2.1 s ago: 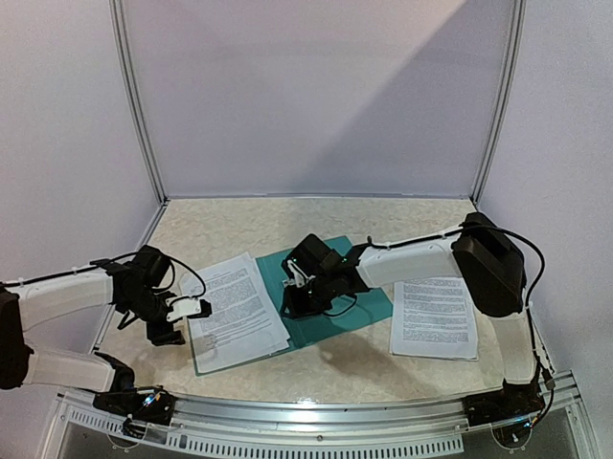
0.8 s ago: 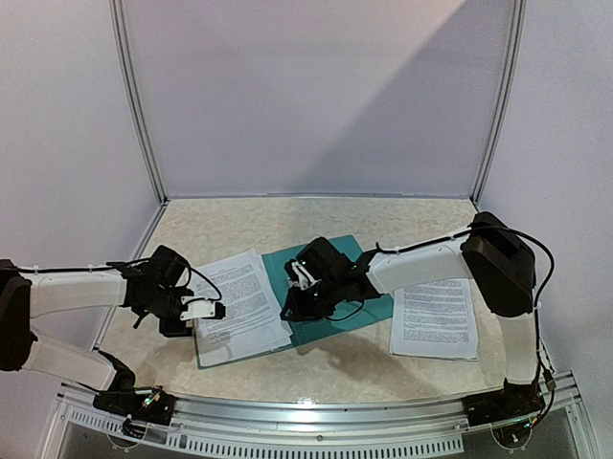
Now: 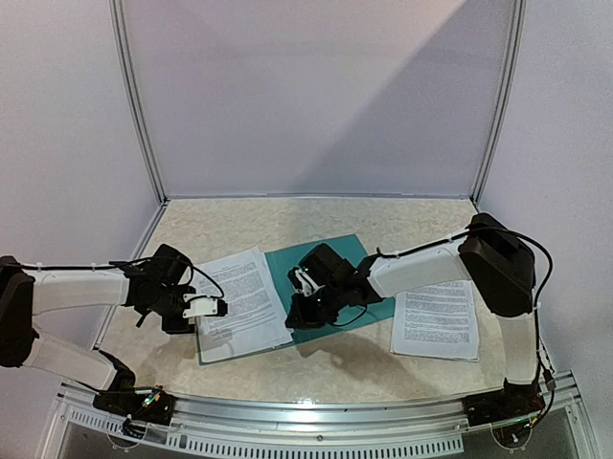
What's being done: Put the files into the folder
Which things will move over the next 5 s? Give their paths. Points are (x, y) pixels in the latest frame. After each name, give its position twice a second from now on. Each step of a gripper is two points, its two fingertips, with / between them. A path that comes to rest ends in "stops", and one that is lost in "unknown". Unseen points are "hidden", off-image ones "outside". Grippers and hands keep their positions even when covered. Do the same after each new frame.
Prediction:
robot's left gripper: (195, 309)/(195, 331) (196, 308)/(196, 330) (197, 307)/(196, 329) (196, 305)/(195, 327) (177, 295)/(177, 318) (179, 276)/(182, 300) (179, 278)/(183, 302) (180, 280)/(184, 304) (190, 268)/(193, 292) (350, 285)/(343, 312) (378, 329)/(371, 352)
robot's right gripper: (286, 326)/(290, 326) (287, 329)/(287, 329) (283, 337)/(283, 337) (280, 335)/(288, 334) (368, 276)/(389, 279) (467, 302)/(488, 317) (465, 306)/(474, 314) (461, 301)/(470, 309) (464, 307)/(472, 314) stops

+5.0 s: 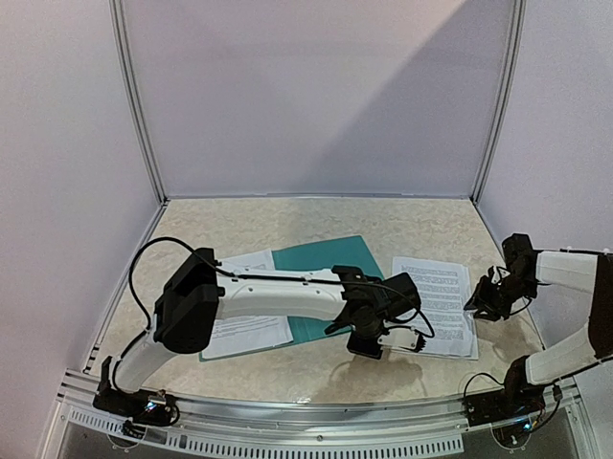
robot's left gripper: (378, 329)/(371, 351) (379, 330)/(374, 350) (379, 331)/(374, 349) (375, 330)/(370, 348) (338, 273)/(344, 290) (288, 233)/(296, 251) stops
robot's right gripper: (465, 307)/(474, 313) (460, 310)/(467, 315) (454, 304)/(459, 309) (456, 311)/(462, 316) (411, 311)/(428, 313) (366, 331)/(382, 326) (374, 330)/(390, 325) (382, 342)/(393, 337) (389, 340)/(393, 339) (400, 341)/(408, 336) (400, 344)/(407, 339)

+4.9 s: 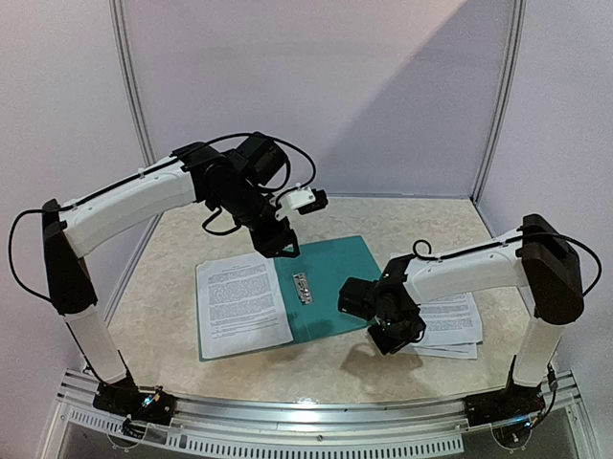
densely printed sheet: (432, 299) (433, 297) (434, 296) (434, 296) (434, 295) (436, 294) (434, 291) (427, 284) (413, 283) (406, 284) (388, 278)
robot's left gripper: (288, 237)/(296, 254) (288, 238)/(296, 256) (288, 241)/(295, 259) (288, 242)/(295, 260) (288, 243)/(295, 260) (289, 244)/(296, 261) (289, 245)/(295, 264) (319, 255)/(337, 271) (355, 294)/(380, 291) (365, 295)/(386, 291) (371, 291)/(371, 291)
robot's right gripper: (395, 344)/(403, 339) (408, 337)/(414, 333) (409, 339)/(416, 333) (410, 341)/(416, 336) (414, 338)/(418, 334) (417, 334)/(419, 331) (420, 330)/(420, 330) (413, 308)/(413, 308) (398, 322)/(398, 322) (376, 323)/(376, 323) (363, 319)/(375, 315)

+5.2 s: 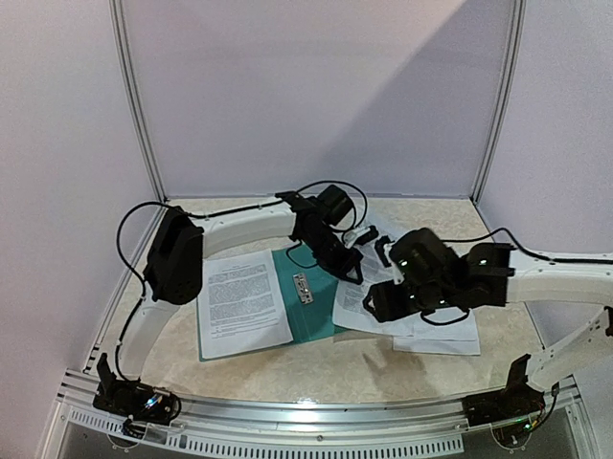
densely printed sheet: (379, 275) (313, 149) (184, 96) (204, 109) (205, 111) (231, 163) (265, 237) (275, 256) (263, 269) (252, 282) (246, 294)
robot's left gripper: (361, 281)/(361, 281) (280, 174)/(280, 174) (155, 133)/(155, 133) (165, 147)/(165, 147) (175, 147)/(175, 151) (154, 144)/(178, 183) (154, 252)/(173, 282) (174, 275)/(190, 303) (178, 279)/(194, 306) stops
robot's right gripper: (365, 303)/(387, 297) (377, 208)/(407, 208) (311, 133)/(330, 129) (277, 119)/(282, 107) (261, 128)/(261, 128) (285, 162)/(285, 162) (289, 239)/(289, 239) (296, 261)/(296, 261) (276, 278)/(276, 278) (270, 289)/(270, 289) (261, 300)/(261, 300)

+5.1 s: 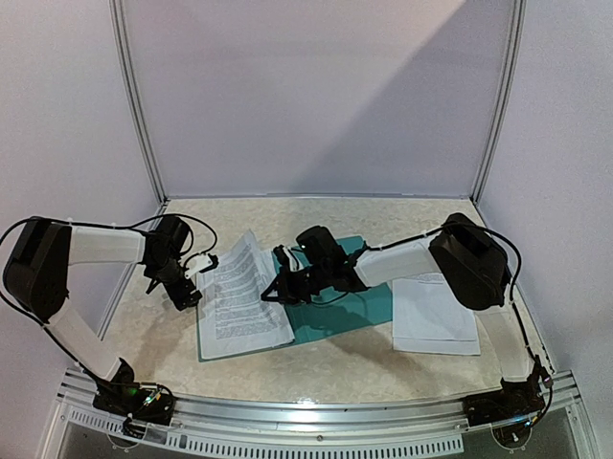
teal folder: (288, 296) (288, 296) (288, 296) (288, 296) (288, 296) (288, 296) (288, 296) (285, 299) (274, 308) (271, 316) (273, 317)
stack of printed pages: (243, 305) (243, 305) (243, 305) (243, 305) (243, 305) (243, 305) (243, 306) (239, 312) (227, 329) (228, 343) (232, 343)
densely printed sheet: (244, 296) (242, 300) (242, 301) (243, 302) (243, 304) (243, 305) (243, 306) (239, 312) (227, 329) (228, 343) (232, 343)
robot's left gripper: (180, 277)/(195, 304) (177, 281)/(190, 307) (184, 286)/(195, 314) (184, 286)/(195, 314) (183, 286)/(195, 314) (174, 274)/(186, 303) (175, 263)/(188, 293) (176, 262)/(189, 291) (197, 242)/(207, 272) (249, 251)/(244, 278) (206, 248)/(210, 259)
robot's right gripper: (262, 299)/(262, 299) (264, 300)/(266, 301) (263, 303)/(263, 303) (264, 307)/(264, 307) (261, 303)/(270, 308) (282, 275)/(292, 276) (297, 296)/(304, 295) (298, 302)/(300, 302) (284, 313)/(285, 313) (286, 319)/(291, 319) (289, 306)/(300, 305)

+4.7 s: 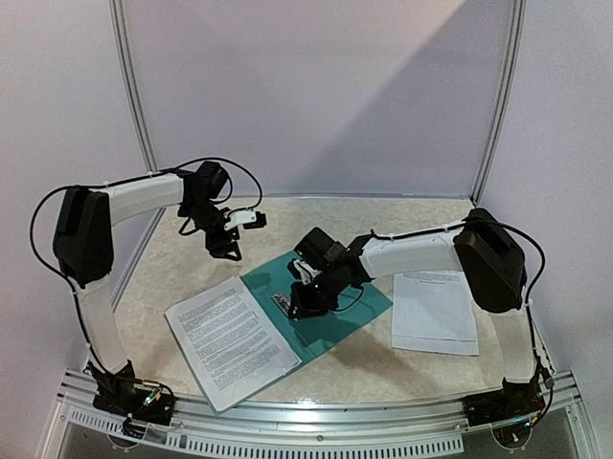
teal folder: (273, 317) (273, 317) (275, 319) (286, 322) (288, 324) (285, 328) (276, 341) stops
stack of printed pages: (232, 343) (232, 343) (235, 345) (265, 351) (279, 355) (277, 361) (273, 380) stops
densely printed sheet: (232, 343) (232, 343) (235, 345) (265, 351) (279, 355) (277, 361) (273, 380) stops
robot's left gripper: (237, 240)/(238, 259) (194, 274)/(197, 282) (192, 295)/(194, 304) (203, 319)/(202, 328) (205, 347)/(203, 358) (188, 307)/(188, 338) (203, 287)/(207, 314) (231, 269)/(235, 295) (229, 291)/(231, 315) (232, 290)/(234, 313) (234, 289)/(235, 311)
robot's right gripper: (290, 316)/(296, 315) (279, 305)/(292, 302) (286, 316)/(300, 311) (293, 298)/(307, 293) (282, 293)/(295, 289) (274, 300)/(279, 298) (264, 305)/(273, 302) (290, 288)/(299, 289) (298, 315)/(302, 315) (297, 318)/(298, 319) (298, 319)/(298, 319)

